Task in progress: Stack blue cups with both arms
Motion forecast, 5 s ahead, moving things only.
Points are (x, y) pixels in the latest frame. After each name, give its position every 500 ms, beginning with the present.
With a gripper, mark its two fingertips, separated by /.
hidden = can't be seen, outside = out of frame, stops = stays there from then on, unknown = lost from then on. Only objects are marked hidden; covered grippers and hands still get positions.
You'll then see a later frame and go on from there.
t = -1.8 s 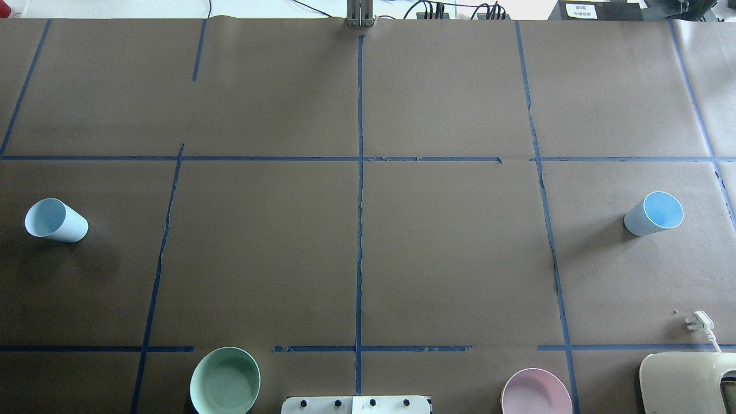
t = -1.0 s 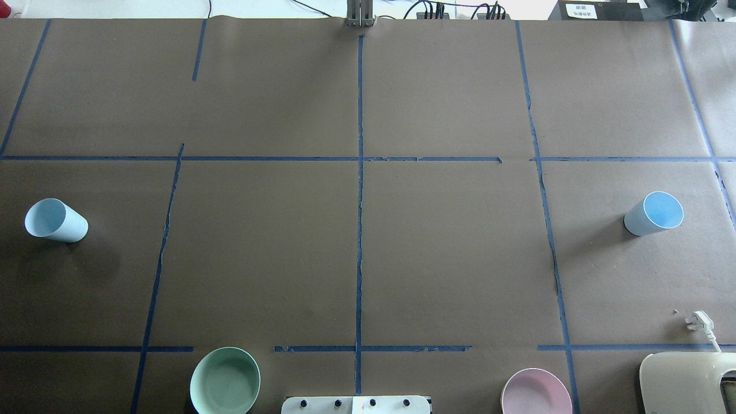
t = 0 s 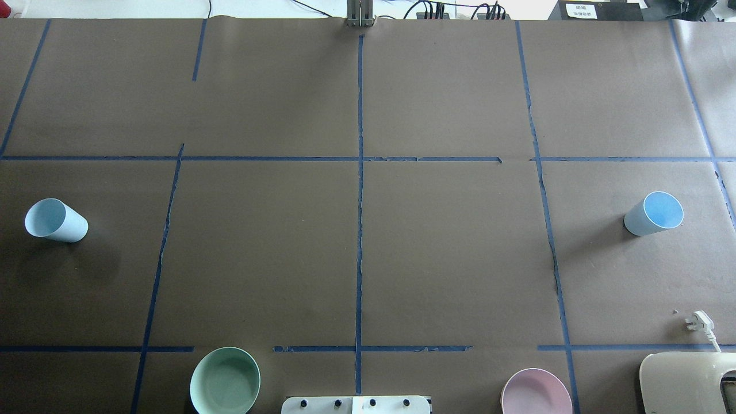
pale blue cup: (56, 220) (56, 220) (56, 220) (56, 220) (57, 220) (57, 220) (61, 219) (83, 209) (159, 201) (274, 214) (363, 226)
robot's left gripper: outside outside outside/(3, 201) outside/(32, 215) (8, 223)/(50, 222) (19, 226)/(56, 224) (44, 223)/(51, 223) (68, 216)/(69, 216) (166, 207)/(168, 206) (311, 236)/(313, 236) (347, 232)/(348, 232)

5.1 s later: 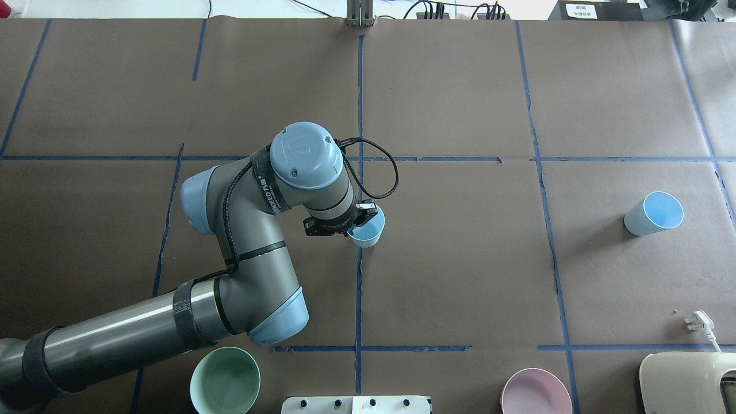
robot's left gripper: (348, 231)/(350, 231) (347, 231)/(349, 230) (340, 231)/(352, 228) (320, 228)/(363, 215) (281, 224)/(330, 211) (180, 213)/(235, 205) (94, 211)/(153, 208) (48, 199)/(109, 198) (41, 197)/(103, 196) stops
robot's right gripper: outside outside outside outside outside outside (722, 168)/outside (676, 194)/(717, 198) (668, 210)/(710, 213) (659, 219)/(701, 222) (661, 221)/(683, 223)

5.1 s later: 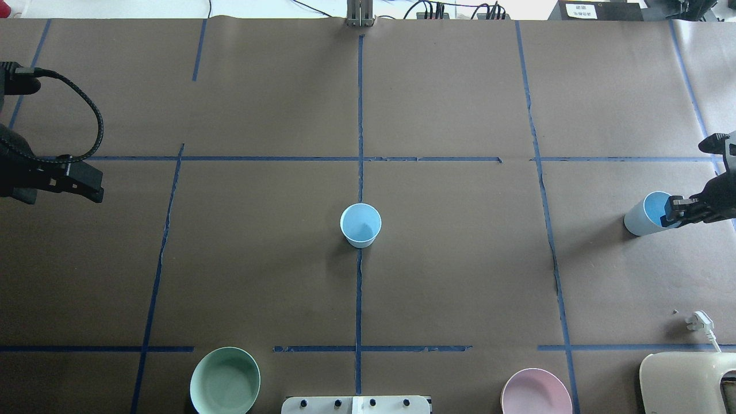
blue cup: (652, 214) (637, 200) (582, 166) (467, 175) (382, 203) (364, 209) (357, 216) (359, 221) stops
robot's left gripper: (37, 197)/(99, 196) (18, 192)/(80, 193) outside/(28, 187) outside outside stops
robot's right gripper: (663, 220)/(677, 221) (656, 205)/(657, 205) (597, 172)/(599, 172) (471, 188)/(473, 188) (401, 211)/(402, 212) (375, 214)/(376, 214) (375, 217)/(377, 217) (375, 217)/(384, 220) (361, 211)/(405, 221) (405, 178)/(455, 189) (493, 160)/(544, 163)

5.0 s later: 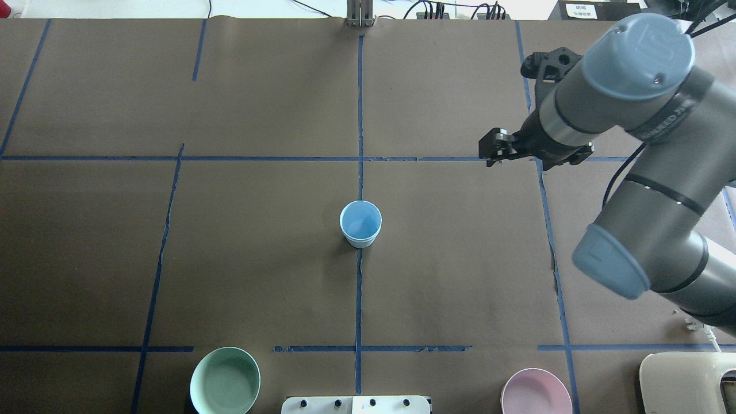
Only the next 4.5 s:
robot's right gripper: (486, 161)/(538, 165) (621, 145)/(671, 141) (710, 147)/outside outside outside outside stops

